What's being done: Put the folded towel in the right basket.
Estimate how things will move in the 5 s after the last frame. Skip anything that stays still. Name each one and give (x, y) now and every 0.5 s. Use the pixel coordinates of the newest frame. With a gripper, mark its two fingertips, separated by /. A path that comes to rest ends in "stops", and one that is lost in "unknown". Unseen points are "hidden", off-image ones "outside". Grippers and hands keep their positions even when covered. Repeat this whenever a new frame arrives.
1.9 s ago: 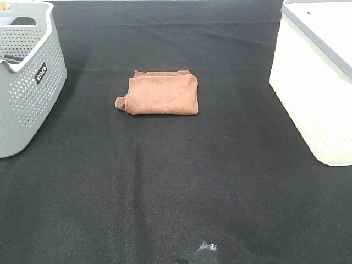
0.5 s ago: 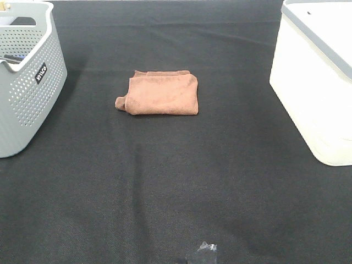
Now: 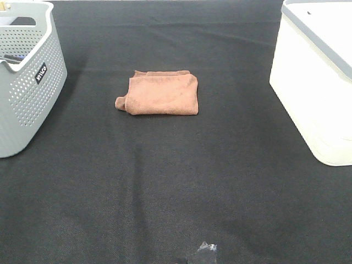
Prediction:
black robot gripper: outside outside outside outside outside outside (285, 23)/(321, 38) (186, 37)/(226, 53) (178, 58)/(212, 73) (182, 78)/(210, 91) (180, 80)/(206, 93)

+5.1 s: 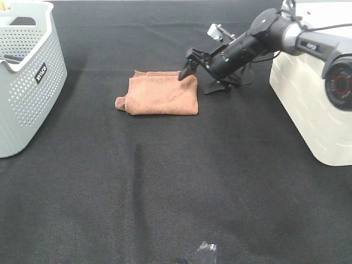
folded orange-brown towel: (161, 93) (139, 102) (140, 112) hidden hidden hidden hidden hidden hidden hidden hidden
black robot gripper: (179, 79)/(205, 93) (136, 96)/(156, 98) (142, 112)/(148, 109) outside outside outside outside outside outside outside outside

